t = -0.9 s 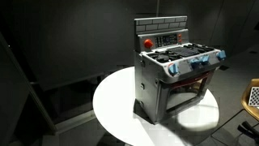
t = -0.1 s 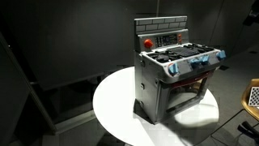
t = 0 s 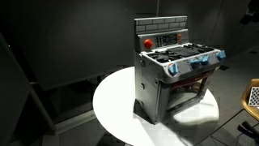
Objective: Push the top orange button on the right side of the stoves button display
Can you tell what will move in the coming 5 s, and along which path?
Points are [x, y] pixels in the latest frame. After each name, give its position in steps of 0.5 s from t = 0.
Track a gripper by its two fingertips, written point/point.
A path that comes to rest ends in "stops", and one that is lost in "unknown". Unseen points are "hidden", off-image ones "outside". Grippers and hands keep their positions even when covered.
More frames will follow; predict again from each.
black robot gripper: [242, 24]/[257, 22] [218, 21]/[233, 19] [202, 26]/[218, 24] [195, 29]/[210, 27] [187, 32]/[202, 30] [183, 35]/[198, 33] [181, 36]/[196, 34] [184, 36]/[198, 34] [194, 35]/[210, 33] [217, 29]/[233, 25] [238, 21]/[253, 18]

